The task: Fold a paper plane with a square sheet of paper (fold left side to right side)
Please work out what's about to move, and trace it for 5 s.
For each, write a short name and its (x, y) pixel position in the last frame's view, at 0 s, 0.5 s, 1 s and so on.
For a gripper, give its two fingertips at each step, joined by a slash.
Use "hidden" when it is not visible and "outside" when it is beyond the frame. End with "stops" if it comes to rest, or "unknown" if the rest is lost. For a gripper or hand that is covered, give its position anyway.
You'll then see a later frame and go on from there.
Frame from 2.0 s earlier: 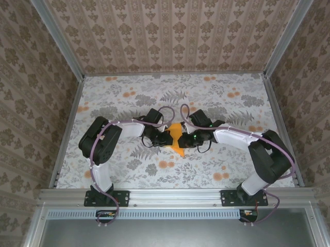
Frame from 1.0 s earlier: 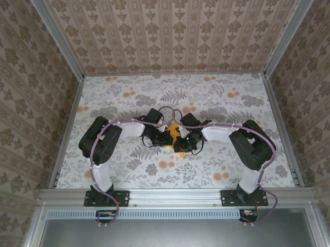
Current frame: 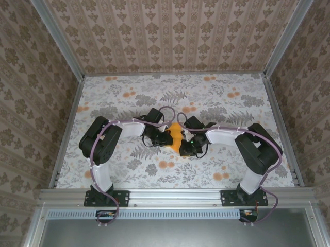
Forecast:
robot's left gripper: (171, 145)/(172, 145) (171, 145)/(172, 145) (171, 145)/(172, 145) (172, 141)/(173, 141) (175, 149)/(175, 149) (170, 147)/(170, 147) (159, 140)/(159, 140) (151, 135)/(156, 133) (161, 143)/(168, 140) (167, 140)/(169, 139) (170, 132)/(172, 131)
robot's right gripper: (181, 156)/(183, 156) (185, 155)/(185, 155) (180, 154)/(180, 154) (180, 154)/(180, 154) (181, 154)/(181, 154) (181, 154)/(181, 154) (181, 154)/(181, 154) (179, 147)/(186, 147) (181, 138)/(190, 137) (183, 146)/(192, 143) (176, 150)/(184, 146)

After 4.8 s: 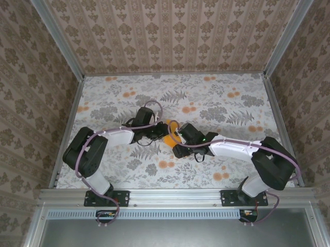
robot's left gripper: (170, 133)/(172, 132) (170, 132)/(172, 131) (158, 130)/(164, 126) (165, 138)/(171, 135) (168, 139)/(173, 136) stops
robot's right gripper: (176, 151)/(185, 146) (177, 147)/(182, 145) (177, 146)/(178, 146) (176, 146)/(176, 146) (177, 147)/(177, 147) (176, 148)/(177, 148) (176, 142)/(181, 142) (175, 141)/(177, 142) (176, 140)/(176, 140) (179, 140)/(179, 140) (180, 140)/(180, 140)

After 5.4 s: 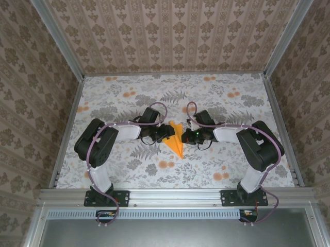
robot's right gripper: (181, 141)/(181, 141) (181, 141)/(181, 141) (178, 140)/(183, 141) (176, 147)/(182, 147) (176, 147)/(180, 146) (176, 147)/(177, 147) (176, 146)/(177, 146) (177, 144)/(180, 143) (178, 136)/(182, 137) (179, 136)/(179, 136) (181, 138)/(181, 138)

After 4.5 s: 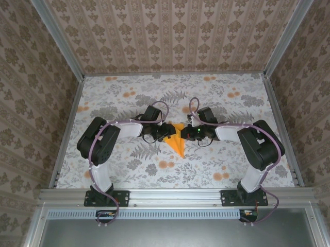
robot's left gripper: (169, 138)/(175, 134) (169, 138)/(175, 134) (169, 138)/(175, 134) (169, 138)/(175, 134) (169, 138)/(175, 134) (167, 136)/(172, 134) (177, 131)/(178, 131) (176, 134)/(177, 133) stops
robot's right gripper: (179, 136)/(179, 136) (181, 138)/(181, 138) (183, 138)/(183, 138) (182, 138)/(182, 138) (182, 138)/(182, 138) (182, 138)/(182, 138) (182, 138)/(182, 138) (182, 138)/(182, 138) (182, 132)/(185, 132) (176, 147)/(178, 147) (178, 151)/(180, 151)

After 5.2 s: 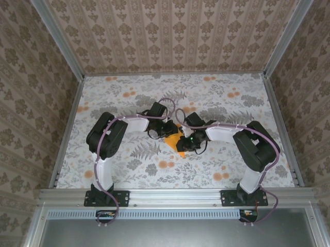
robot's left gripper: (176, 134)/(177, 134) (176, 134)/(177, 134) (176, 134)/(177, 134) (176, 135)/(177, 134) (176, 135)/(177, 134) (176, 135)/(177, 134) (173, 131)/(175, 130) (180, 142)/(181, 142) (178, 141)/(179, 140) (175, 133)/(175, 132) (167, 123)/(168, 123)
robot's right gripper: (178, 151)/(181, 151) (180, 153)/(182, 153) (182, 154)/(183, 154) (185, 158)/(186, 158) (185, 151)/(185, 151) stops

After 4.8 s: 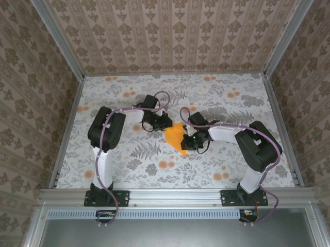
orange folded paper: (176, 137) (176, 137) (176, 137) (177, 138) (177, 137) (173, 115) (169, 99) (171, 102) (175, 101) hidden (185, 122)
robot's left gripper: (171, 128)/(172, 127) (163, 119)/(165, 119) (154, 117)/(160, 114) (168, 133)/(173, 130) (177, 126)/(178, 126) (166, 92)/(167, 92) (167, 85)/(167, 85) (168, 90)/(168, 90) (166, 92)/(169, 90) (131, 105)/(142, 102) (118, 116)/(130, 110)
robot's right gripper: (183, 149)/(183, 149) (183, 149)/(183, 149) (182, 138)/(189, 139) (192, 126)/(201, 128) (196, 125)/(207, 129) (189, 120)/(195, 125) (173, 117)/(176, 120) (177, 105)/(178, 107) (179, 107)/(179, 107) (188, 113)/(188, 113) (189, 125)/(189, 125)

